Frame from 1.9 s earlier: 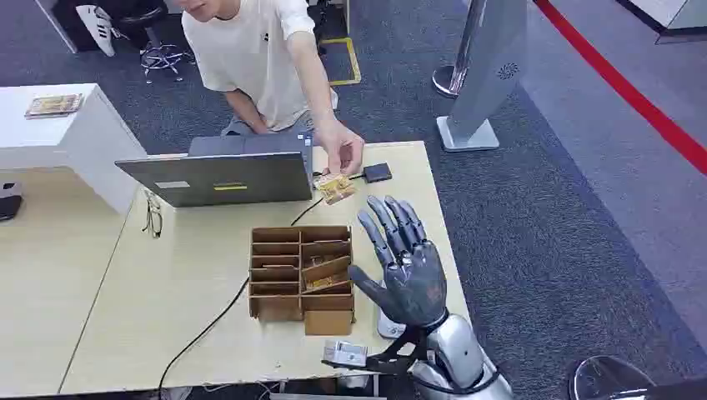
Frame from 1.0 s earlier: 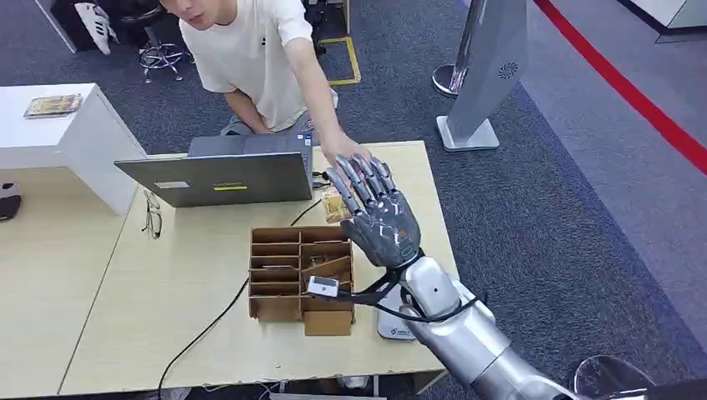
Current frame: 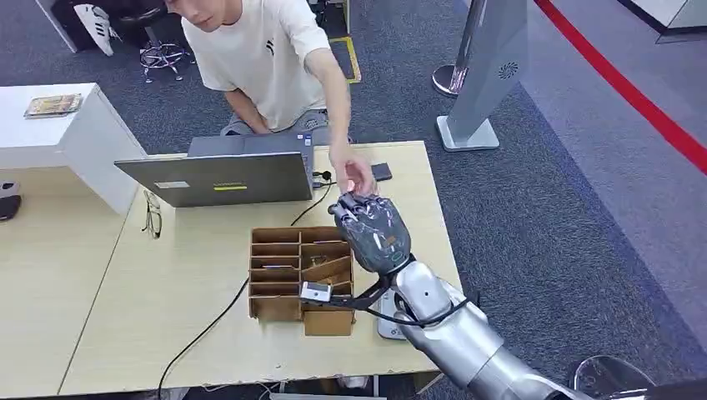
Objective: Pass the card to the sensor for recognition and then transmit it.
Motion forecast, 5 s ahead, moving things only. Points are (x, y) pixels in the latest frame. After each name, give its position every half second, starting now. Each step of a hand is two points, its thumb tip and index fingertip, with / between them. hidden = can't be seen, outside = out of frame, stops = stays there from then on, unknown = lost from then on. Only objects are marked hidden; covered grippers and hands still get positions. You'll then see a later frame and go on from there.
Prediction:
yellow printed card: hidden hidden (404, 248) (397, 286) (382, 311) (375, 319) (377, 316) (395, 297) (391, 305) stops
robot hand: (340, 220)/(330, 209) (375, 234)/(369, 224) (411, 248)/(409, 239) (407, 289)/(411, 277) (391, 313)/(392, 299) (384, 320)/(376, 308) (388, 317)/(383, 303) (402, 298)/(400, 284) (394, 306)/(391, 292) stops

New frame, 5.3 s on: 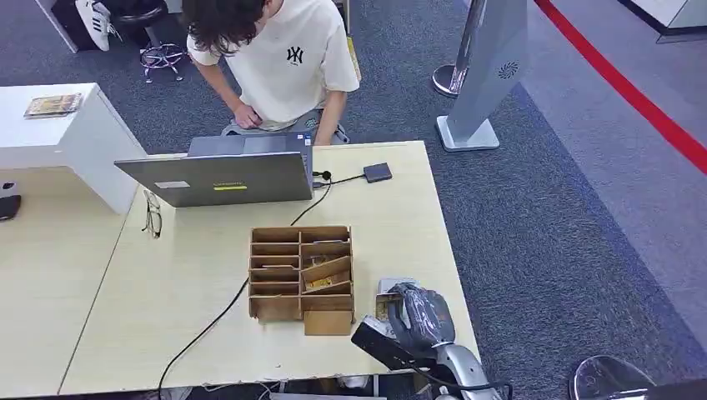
human hand on the right: outside outside outside outside outside outside outside outside (327, 139)/(336, 148) (330, 156)/(338, 161) (330, 164)/(337, 170)
human hand on the left: (257, 115)/(261, 123) (257, 115)/(261, 123) (257, 115)/(261, 123) (257, 115)/(261, 123) (257, 115)/(261, 123) (257, 115)/(261, 123) (257, 115)/(261, 123) (257, 115)/(261, 123) (257, 116)/(261, 124) (238, 123)/(229, 130) (217, 130)/(198, 136)

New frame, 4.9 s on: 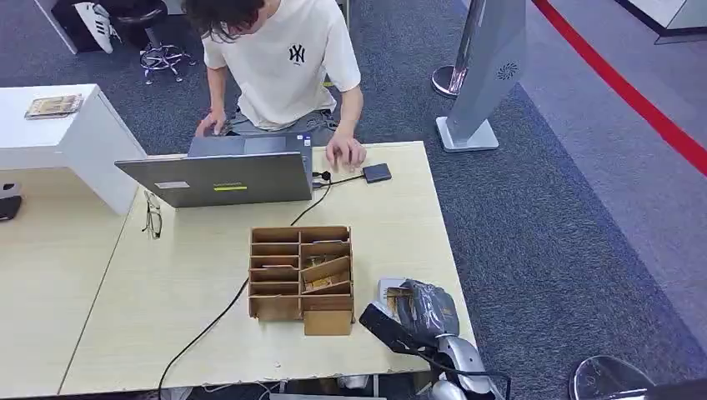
yellow printed card: (402, 301) (402, 301) (402, 301) (401, 301) (401, 301) (401, 301) (400, 301) (400, 301) (403, 290) (408, 269) (405, 250)
robot hand: (401, 301)/(402, 285) (400, 301)/(401, 285) (400, 300)/(401, 285) (399, 300)/(400, 284) (399, 299)/(400, 284) (399, 299)/(400, 284) (398, 299)/(399, 284) (398, 299)/(399, 284) (403, 289)/(402, 276) (416, 270)/(410, 260) (414, 252)/(407, 244)
human hand on the left: (218, 130)/(198, 136) (216, 130)/(197, 136) (217, 131)/(198, 136) (220, 132)/(202, 136) (223, 134)/(205, 137) (217, 135)/(199, 138) (240, 129)/(212, 134) (240, 129)/(211, 134) (232, 130)/(206, 133) (223, 131)/(200, 132) (226, 130)/(204, 134)

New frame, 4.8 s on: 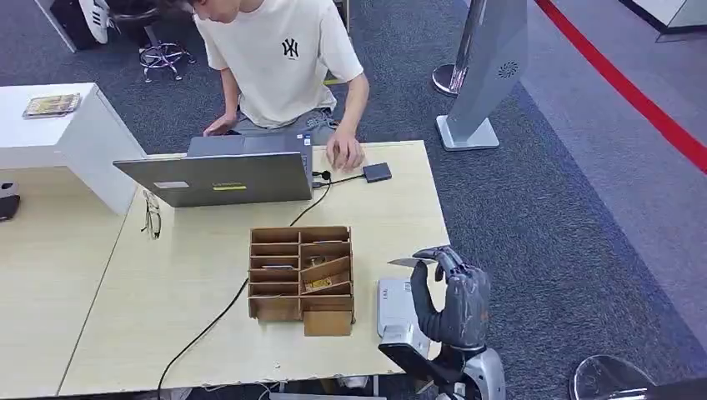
yellow printed card: (411, 262) (395, 233) (389, 202) (382, 170) (376, 160) (365, 178) (347, 189) (340, 180) (345, 179) stops
robot hand: (421, 263)/(414, 255) (404, 235)/(397, 227) (395, 206)/(388, 196) (386, 178)/(379, 165) (385, 174)/(374, 150) (382, 209)/(380, 161) (363, 241)/(391, 175) (339, 275)/(357, 218) (303, 285)/(302, 277) (280, 303)/(276, 290) (283, 295)/(279, 279)
human hand on the right: (330, 161)/(337, 169) (336, 150)/(348, 162) (348, 151)/(357, 163) (360, 152)/(366, 164) (368, 158)/(375, 167) (359, 170)/(371, 176) (338, 179)/(347, 188) (337, 177)/(342, 186) (342, 172)/(348, 183) stops

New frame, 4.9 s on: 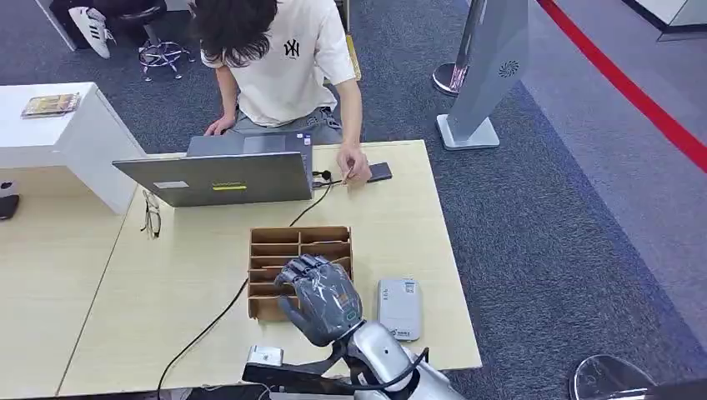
yellow printed card: (347, 177) (348, 182) (341, 188) (342, 187) (343, 186) (342, 186) (346, 181) (344, 185) (336, 192) (333, 198) (341, 202)
robot hand: (281, 299)/(276, 283) (294, 275)/(291, 262) (310, 256)/(308, 241) (314, 254)/(311, 237) (318, 252)/(314, 233) (322, 249)/(318, 235) (323, 251)/(317, 233) (323, 253)/(317, 227) (324, 251)/(319, 225) (319, 246)/(314, 223) (309, 246)/(300, 223)
human hand on the right: (345, 173)/(350, 179) (344, 176)/(350, 183) (338, 180)/(344, 187) (339, 179)/(344, 187) (340, 178)/(345, 188) (339, 179)/(342, 188) (340, 176)/(346, 183) (341, 171)/(346, 178) (336, 179)/(344, 187) (328, 181)/(336, 196) (331, 189)/(341, 201)

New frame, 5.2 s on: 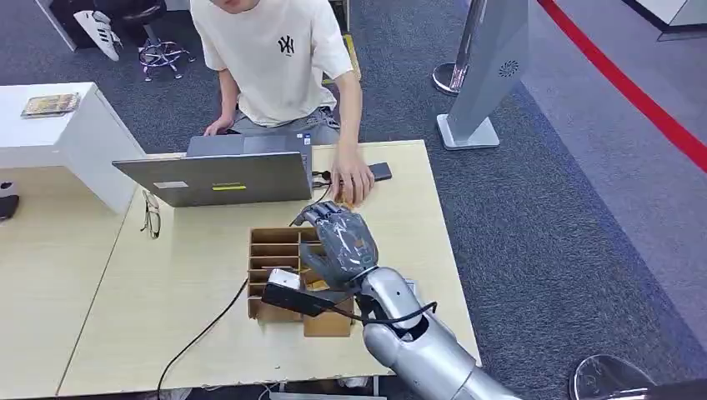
yellow printed card: (53, 104) (53, 104) (53, 104) (53, 104) (53, 104) (53, 104) (53, 104) (53, 103) (54, 91) (49, 82) (39, 93)
robot hand: (304, 248)/(293, 223) (279, 274)/(270, 241) (275, 277)/(264, 245) (270, 280)/(258, 249) (275, 276)/(264, 248) (294, 262)/(287, 239) (305, 258)/(298, 236) (313, 253)/(308, 232) (320, 248)/(316, 229) stops
human hand on the right: (335, 194)/(348, 202) (345, 194)/(349, 208) (346, 197)/(352, 209) (348, 200)/(354, 211) (343, 196)/(350, 205) (328, 179)/(336, 187) stops
human hand on the left: (222, 131)/(205, 134) (222, 131)/(205, 134) (222, 131)/(205, 134) (223, 131)/(205, 134) (223, 131)/(205, 134) (223, 131)/(205, 134) (171, 106)/(148, 105) (99, 82)/(67, 77) (76, 86)/(51, 82) (73, 70)/(47, 71) (93, 91)/(45, 96)

